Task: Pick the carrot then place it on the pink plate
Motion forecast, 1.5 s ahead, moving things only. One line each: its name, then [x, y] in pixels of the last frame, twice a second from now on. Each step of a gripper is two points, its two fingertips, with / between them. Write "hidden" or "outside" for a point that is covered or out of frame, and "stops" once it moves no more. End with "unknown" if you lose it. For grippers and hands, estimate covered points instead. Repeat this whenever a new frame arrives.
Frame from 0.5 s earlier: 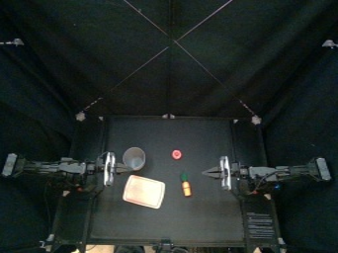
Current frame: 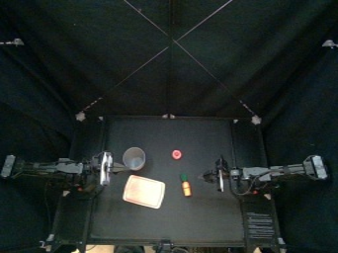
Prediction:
right gripper: [198, 177]/[198, 178] [199, 180]/[201, 186] [189, 182]/[190, 192] [185, 183]/[185, 195]

